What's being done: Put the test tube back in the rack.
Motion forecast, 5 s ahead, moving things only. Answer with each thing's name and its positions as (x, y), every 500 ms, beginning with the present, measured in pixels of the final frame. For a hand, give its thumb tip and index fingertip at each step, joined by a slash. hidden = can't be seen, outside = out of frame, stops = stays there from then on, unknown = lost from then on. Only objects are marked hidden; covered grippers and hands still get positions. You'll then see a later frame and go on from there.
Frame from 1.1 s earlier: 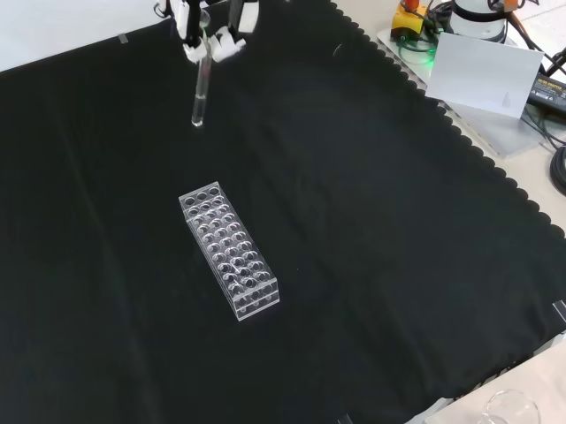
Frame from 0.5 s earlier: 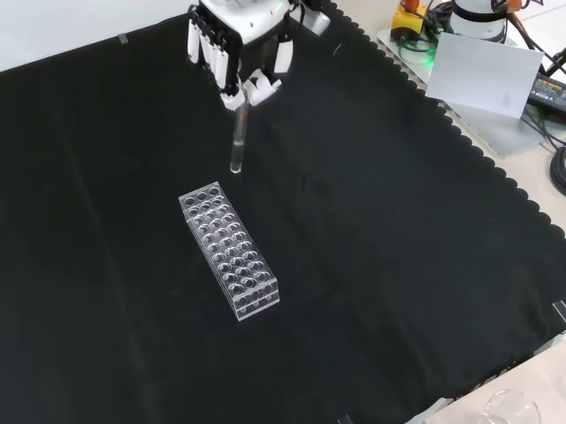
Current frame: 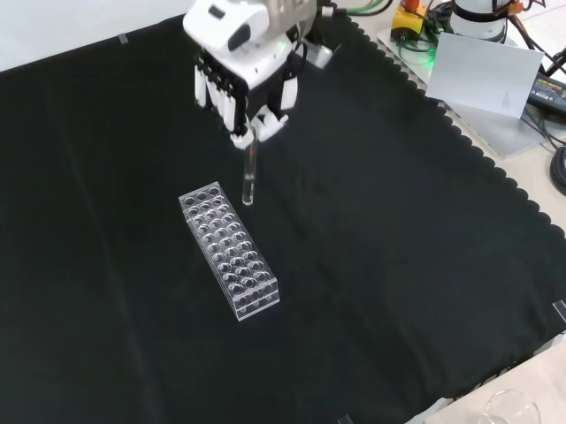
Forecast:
clear glass test tube: (251, 160) (252, 190) (248, 210) (241, 225) (232, 229) (240, 232) (248, 236) (248, 238) (242, 238) (244, 243) (245, 250)
white five-fingered robot hand: (258, 132)/(246, 140) (258, 164)/(246, 173) (254, 187)/(242, 197) (246, 204)/(235, 214) (238, 210)/(226, 219) (245, 211)/(234, 221) (253, 215)/(242, 226) (253, 218)/(242, 228) (247, 218)/(236, 228) (250, 222)/(239, 232) (252, 228)/(241, 238)

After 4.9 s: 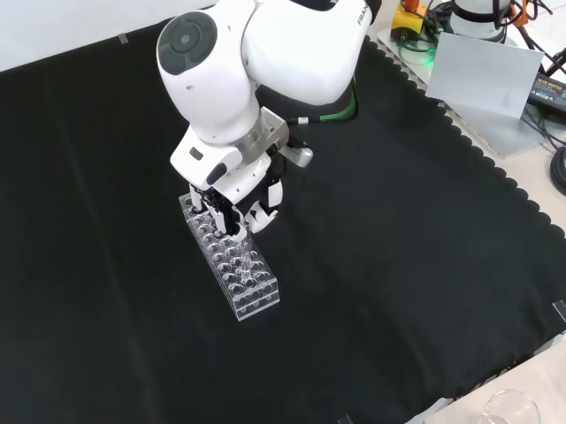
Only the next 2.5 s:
clear glass test tube: (246, 248) (244, 256) (243, 261) stops
white five-fingered robot hand: (253, 226)/(241, 236) (250, 237)/(238, 247) (248, 243)/(236, 254) (248, 247)/(234, 258) (244, 244)/(191, 258) (241, 242)/(156, 259)

